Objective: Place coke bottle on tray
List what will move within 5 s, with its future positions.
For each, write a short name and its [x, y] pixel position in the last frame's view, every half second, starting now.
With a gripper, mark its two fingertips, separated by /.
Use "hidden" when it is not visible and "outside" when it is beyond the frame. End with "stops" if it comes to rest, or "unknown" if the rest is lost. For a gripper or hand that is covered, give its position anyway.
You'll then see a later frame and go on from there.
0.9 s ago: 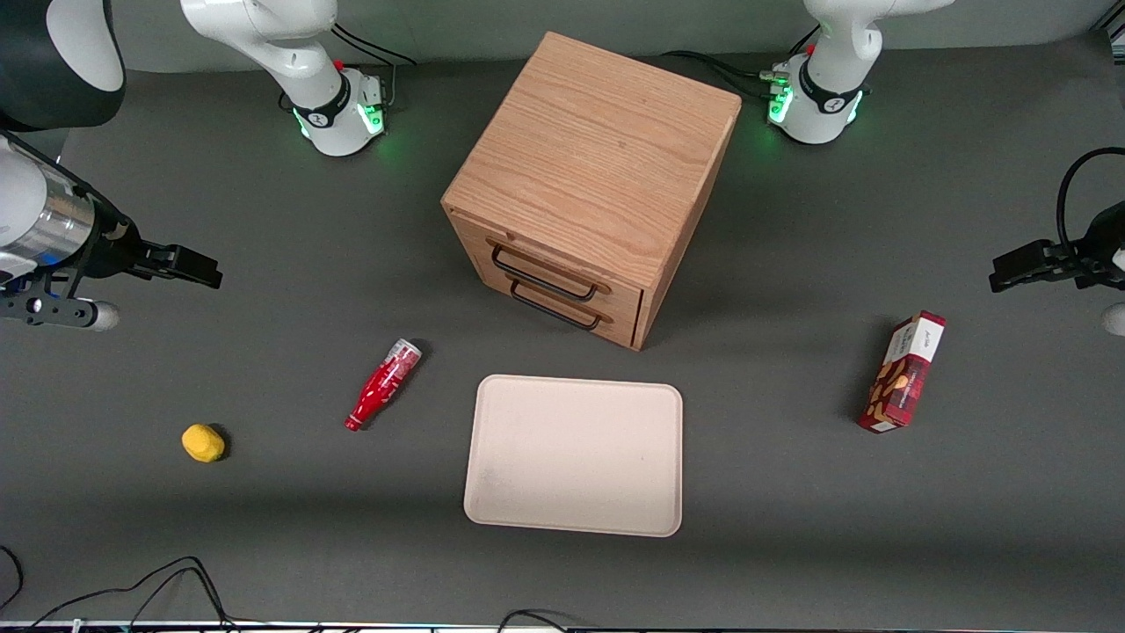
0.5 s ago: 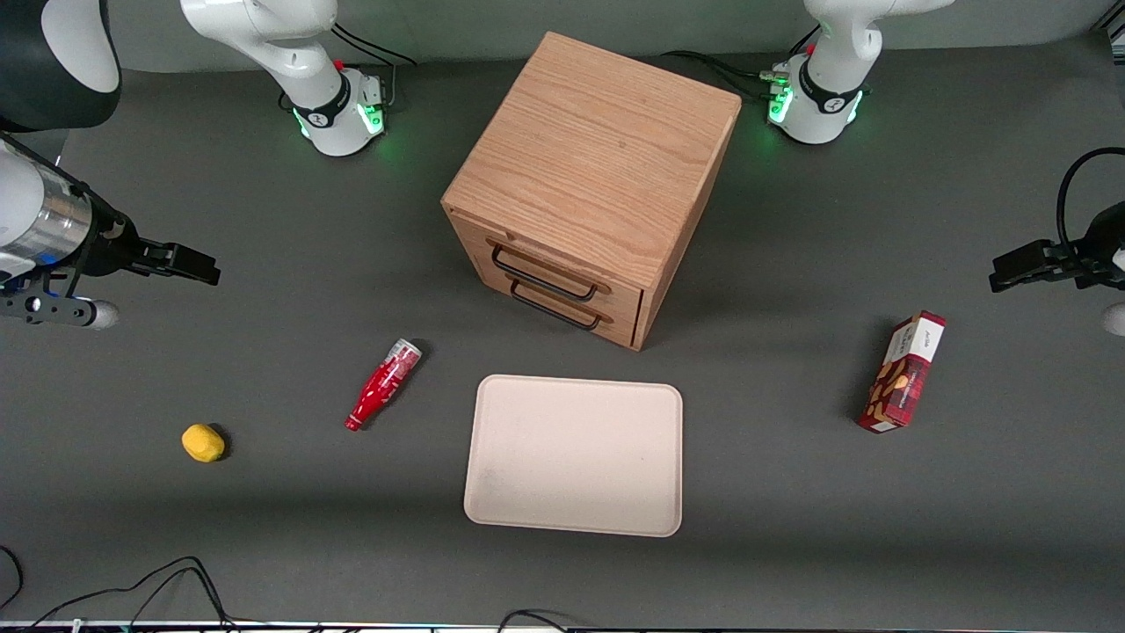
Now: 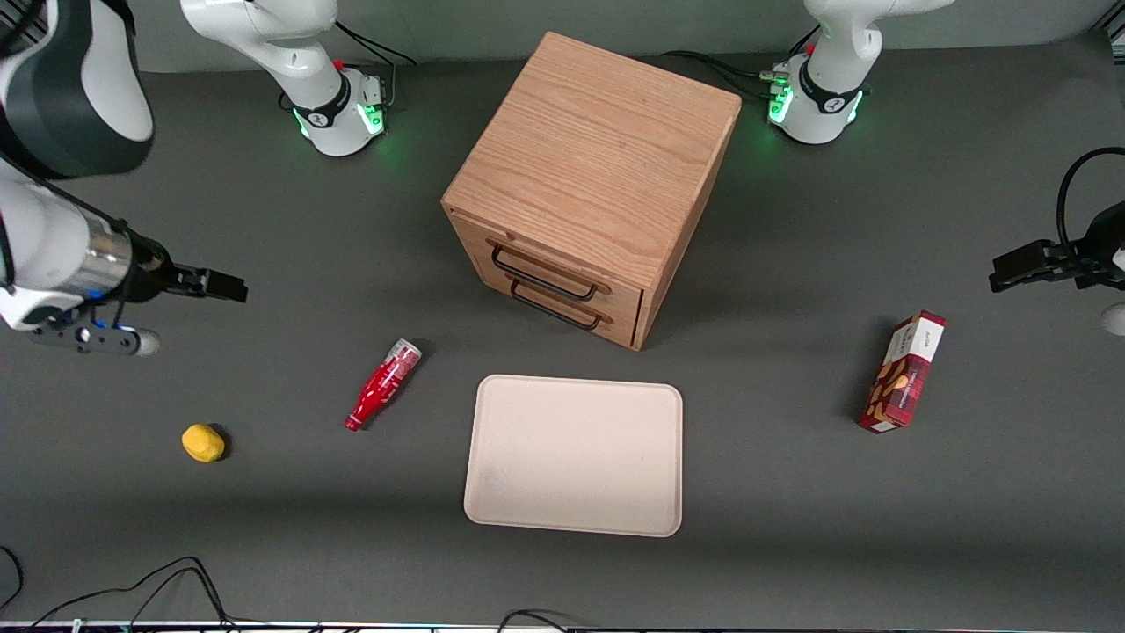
red coke bottle: [383, 383] [383, 383] [383, 383] [383, 383] [383, 384] [383, 386] [347, 373] [276, 339] [320, 364] [425, 423] [487, 455]
gripper: [184, 287]/[243, 295] [271, 334]/[320, 347] [335, 353]/[377, 371] [370, 370]/[406, 391] [370, 373]/[405, 393] [378, 379]/[399, 391] [352, 375]/[374, 389] [264, 327]/[294, 341] [280, 352]/[314, 364] [427, 424]/[458, 430] [475, 448]/[503, 452]

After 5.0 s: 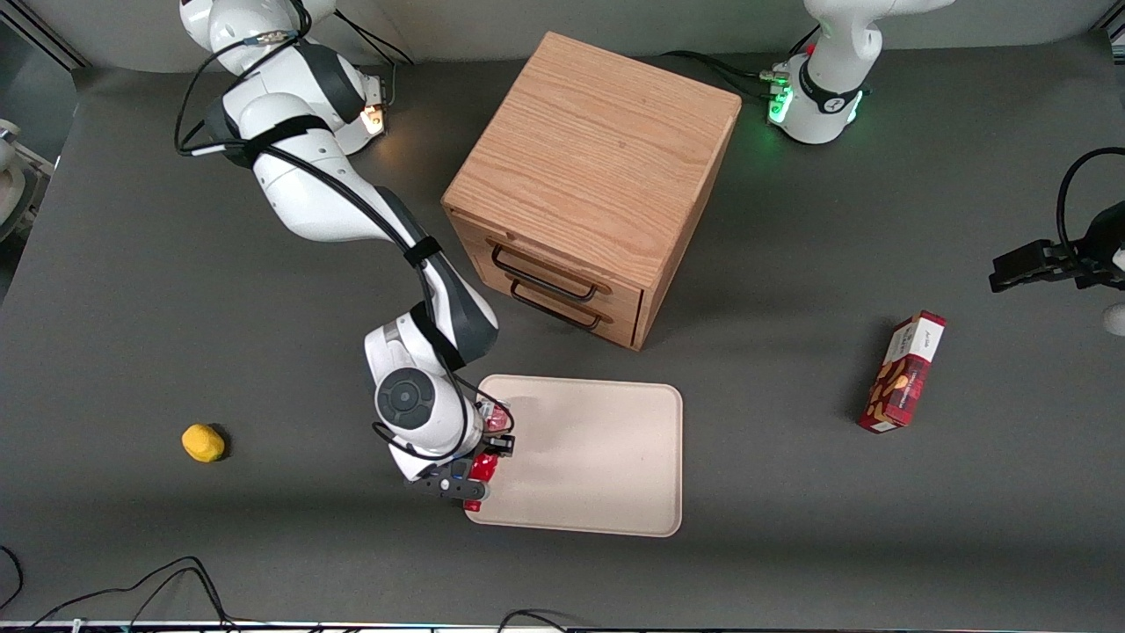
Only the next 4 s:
gripper: [474, 448]/[502, 452] [479, 449]/[507, 451] [475, 445]/[508, 446] [462, 444]/[510, 444] [420, 426]/[473, 430] [331, 340]/[387, 348] [228, 258]/[289, 258] [143, 243]/[209, 240] unknown

